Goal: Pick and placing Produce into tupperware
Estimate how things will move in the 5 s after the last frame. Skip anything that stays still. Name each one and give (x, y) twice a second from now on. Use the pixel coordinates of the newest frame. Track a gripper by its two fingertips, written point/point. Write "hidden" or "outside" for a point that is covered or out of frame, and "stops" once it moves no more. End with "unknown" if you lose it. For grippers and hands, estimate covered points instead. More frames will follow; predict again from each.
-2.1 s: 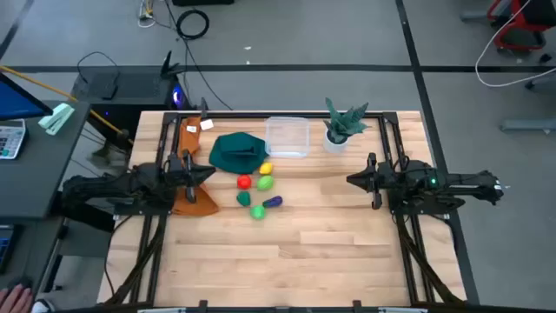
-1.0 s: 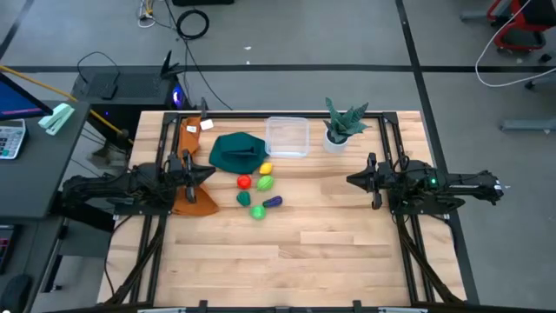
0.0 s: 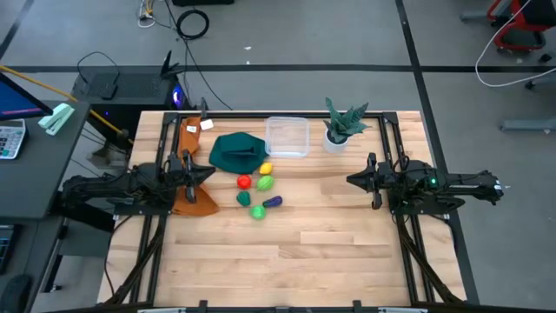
robot's left gripper: (216, 169)/(216, 171) (216, 169)/(216, 170) (215, 169)/(216, 171) (216, 169)/(216, 171) (216, 169)/(216, 170) (216, 169)/(216, 170) (213, 164)/(213, 165) (209, 154)/(209, 154) (197, 140)/(197, 141) (201, 136)/(201, 136) (226, 141)/(227, 142)
robot's right gripper: (346, 180)/(346, 180) (346, 180)/(346, 180) (346, 180)/(346, 179) (346, 180)/(346, 180) (346, 180)/(346, 180) (346, 180)/(346, 180) (349, 169)/(349, 169) (358, 150)/(358, 150) (357, 140)/(357, 140) (339, 130)/(339, 130) (333, 140)/(333, 140)

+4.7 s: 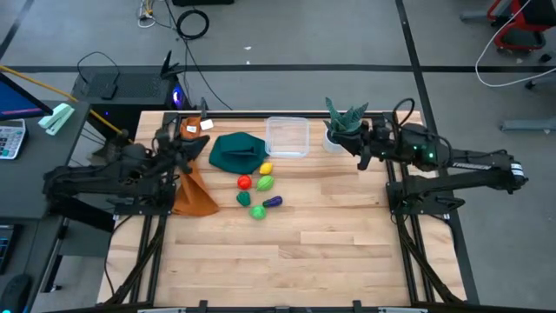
robot's left gripper: (211, 137)/(211, 137) (233, 144)/(234, 144) (234, 168)/(234, 168) (236, 177)/(236, 178) (235, 176)/(237, 178) (228, 178)/(238, 184) (230, 190)/(246, 193) (234, 204)/(250, 204) (238, 200)/(254, 201) (239, 196)/(255, 196) (235, 195)/(251, 195)
robot's right gripper: (332, 135)/(332, 135) (334, 144)/(334, 144) (332, 155)/(332, 155) (323, 161)/(323, 159) (316, 182)/(316, 178) (313, 187)/(313, 183) (313, 187)/(313, 179) (314, 190)/(313, 181) stops

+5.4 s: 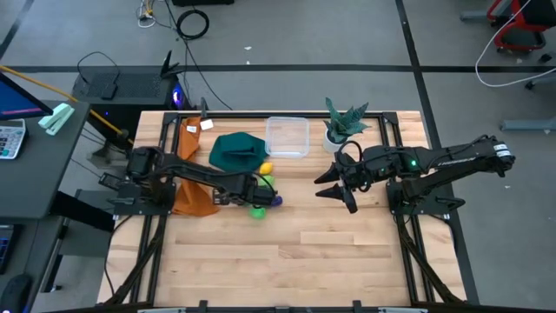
robot's left gripper: (231, 198)/(251, 197) (232, 202)/(253, 200) (235, 199)/(255, 197) (236, 198)/(254, 197) (237, 200)/(254, 198) (239, 200)/(254, 198) (240, 198)/(254, 197) (246, 197)/(260, 197) (257, 182)/(271, 181) (272, 159)/(285, 161) (273, 139)/(284, 143)

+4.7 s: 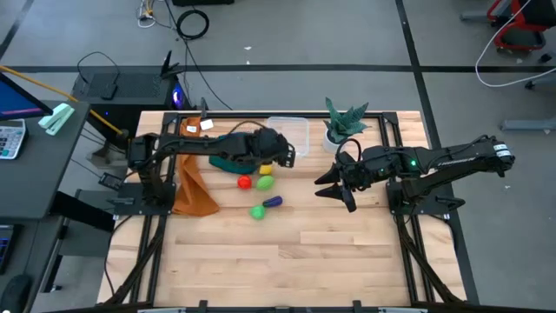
robot's left gripper: (274, 151)/(286, 154) (276, 130)/(287, 136) (276, 120)/(286, 128) (279, 124)/(288, 131) (282, 126)/(290, 134) (282, 128)/(288, 137) (279, 132)/(285, 142) (278, 133)/(285, 144) (279, 128)/(287, 138) (266, 139)/(275, 148) (255, 165)/(264, 176)
robot's right gripper: (315, 193)/(314, 184) (312, 187)/(311, 180) (311, 179)/(310, 174) stops

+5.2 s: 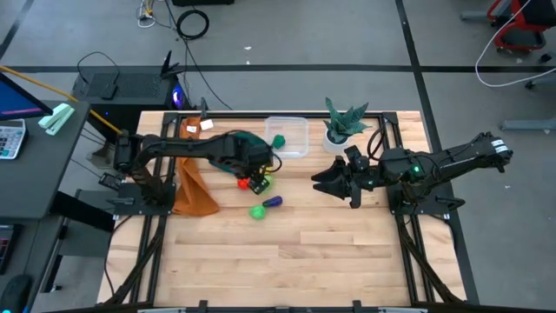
robot's left gripper: (246, 172)/(256, 182) (240, 181)/(255, 186) (234, 171)/(250, 173) (234, 171)/(251, 172) (231, 184)/(252, 184) (237, 178)/(257, 177) (238, 180)/(259, 180) (240, 181)/(260, 181) (239, 183)/(259, 183) stops
robot's right gripper: (313, 186)/(311, 180) (316, 201)/(314, 193) (320, 209)/(317, 201) stops

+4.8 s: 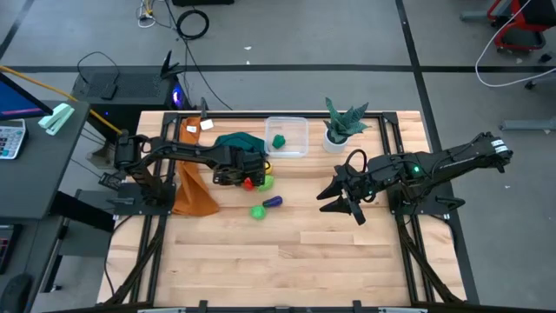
red toy tomato: (248, 183) (246, 183) (248, 184) (250, 186) (252, 189) (255, 188) (263, 177) (269, 158) (274, 144) stops
robot's left gripper: (236, 183)/(255, 183) (236, 183)/(255, 183) (241, 187)/(259, 187) (243, 186)/(259, 186) (248, 185)/(260, 185) (251, 186)/(263, 186) (262, 175)/(273, 176) (271, 150)/(281, 152) (277, 133)/(287, 136) stops

